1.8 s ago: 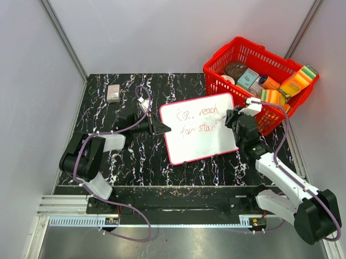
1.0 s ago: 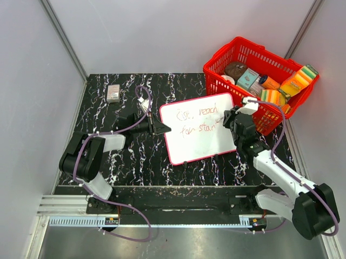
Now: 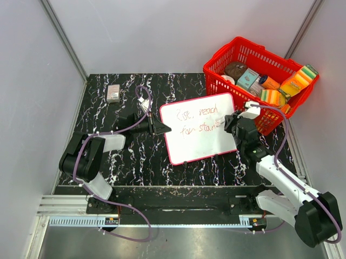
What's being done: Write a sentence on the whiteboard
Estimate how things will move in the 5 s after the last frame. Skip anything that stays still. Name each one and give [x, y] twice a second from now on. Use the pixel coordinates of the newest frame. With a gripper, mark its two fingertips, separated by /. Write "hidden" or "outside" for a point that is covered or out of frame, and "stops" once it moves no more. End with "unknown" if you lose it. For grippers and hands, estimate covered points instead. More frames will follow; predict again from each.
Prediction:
robot's right gripper: [228, 116]/[229, 116] [227, 109]/[228, 109] [229, 109]/[230, 109] [229, 110]/[230, 110] [229, 113]/[230, 113] [229, 117]/[230, 117] [230, 118]/[231, 118] [232, 116]/[233, 116] [234, 112]/[235, 112] stops

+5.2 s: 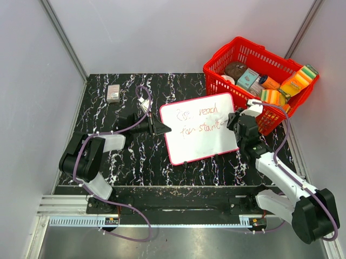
red and white marker: [234, 117] [235, 118] [235, 120] [234, 120] [236, 122] [232, 125] [230, 134] [226, 148] [221, 166] [218, 173] [216, 172]
robot's left gripper: [170, 129]/[171, 129] [170, 129]/[171, 129] [170, 129]/[171, 129] [170, 129]/[171, 129] [170, 129]/[171, 130] [169, 130]/[170, 130] [163, 126]/[171, 130] [155, 122]/[166, 127] [132, 114]/[147, 117] [131, 112]/[145, 115] [135, 121]/[148, 123]
robot's right gripper: [232, 114]/[233, 115] [233, 116]/[234, 116] [232, 118]/[233, 118] [232, 117]/[233, 117] [238, 118]/[239, 119] [232, 122]/[232, 123] [229, 131]/[230, 131] [225, 146]/[226, 146] [220, 164]/[221, 165] [220, 168]/[225, 173] [223, 154]/[234, 163]

